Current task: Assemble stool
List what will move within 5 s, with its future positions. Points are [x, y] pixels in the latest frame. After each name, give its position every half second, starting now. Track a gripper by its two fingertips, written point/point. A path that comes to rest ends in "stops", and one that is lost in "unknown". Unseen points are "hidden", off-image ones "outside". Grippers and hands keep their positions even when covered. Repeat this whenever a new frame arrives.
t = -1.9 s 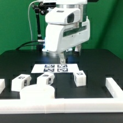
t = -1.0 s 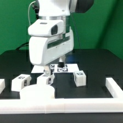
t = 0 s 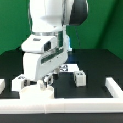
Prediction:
round white stool seat: [37, 93] [37, 93] [39, 93] [42, 93] [45, 92] [62, 93] [79, 93] [89, 93] [95, 93] stops
gripper: [44, 87]/[54, 80] [44, 89]/[54, 81] [46, 89]/[53, 84] [49, 86]/[50, 86] [50, 86]/[50, 86] [74, 88]/[74, 87] [80, 88]/[80, 87] [93, 88]/[93, 87] [98, 87]/[99, 86] [97, 88]/[99, 81] [92, 76]/[98, 68]

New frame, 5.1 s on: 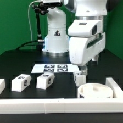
gripper: [88, 74]/[95, 67] [82, 72]/[90, 66] [71, 74]/[86, 69] [69, 74]/[87, 70] [70, 74]/[89, 72] [70, 76]/[89, 74] [71, 74]/[90, 73] [70, 75]/[88, 74] [69, 78]/[87, 76] [71, 81]/[89, 79] [73, 82]/[88, 80]

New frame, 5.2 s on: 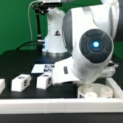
white stool leg with tags: [80, 78] [81, 77] [86, 63] [89, 65] [91, 63] [93, 62] [95, 64] [98, 67] [103, 69] [106, 71] [107, 74]
gripper: [76, 82]/[85, 80] [76, 81]/[85, 79] [82, 66]/[91, 65] [84, 68]/[94, 66] [87, 60]/[98, 58] [88, 62]/[98, 60] [90, 63]/[101, 61] [94, 62]/[105, 60] [96, 64]/[108, 62] [101, 67]/[113, 65] [102, 71]/[113, 69]

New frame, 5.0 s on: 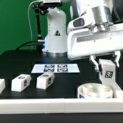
white stool leg with tags: [107, 74] [107, 76] [107, 78] [106, 78] [104, 79] stops
gripper: [102, 71]/[113, 69] [102, 74]/[113, 72] [102, 74]/[113, 72] [99, 75]/[115, 72] [92, 71]/[114, 69] [90, 64]/[113, 61] [89, 66]/[112, 63] [92, 68]/[114, 64] [94, 68]/[115, 63] [95, 69]/[112, 63] [100, 71]/[108, 66]

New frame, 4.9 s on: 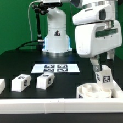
round white stool seat: [94, 93] [94, 93] [94, 93] [94, 93] [94, 93] [94, 92] [94, 92] [96, 92] [98, 92] stops
white stool leg with tags: [104, 79] [104, 79] [104, 79] [104, 79] [104, 79] [103, 80] [103, 80] [104, 80] [106, 80] [109, 80] [109, 80]
gripper: [99, 70]/[109, 65] [101, 71]/[104, 67] [106, 72]/[97, 69] [108, 76]/[96, 72] [112, 74]/[101, 71] [109, 73]/[103, 71] [108, 73]/[103, 71] [106, 73]/[106, 71] [106, 73]/[112, 71] [106, 73]/[116, 71] [105, 73]/[117, 71]

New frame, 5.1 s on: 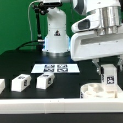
white stool leg with tags: [109, 80] [109, 80] [110, 81] [110, 81] [111, 82] stops
gripper: [104, 73]/[116, 72] [103, 73]/[116, 72] [103, 73]/[114, 73] [103, 73]/[112, 74] [101, 71]/[118, 71] [100, 69]/[121, 68] [101, 69]/outside [101, 70]/outside [103, 70]/[119, 65] [107, 69]/[115, 66] [110, 70]/[108, 67]

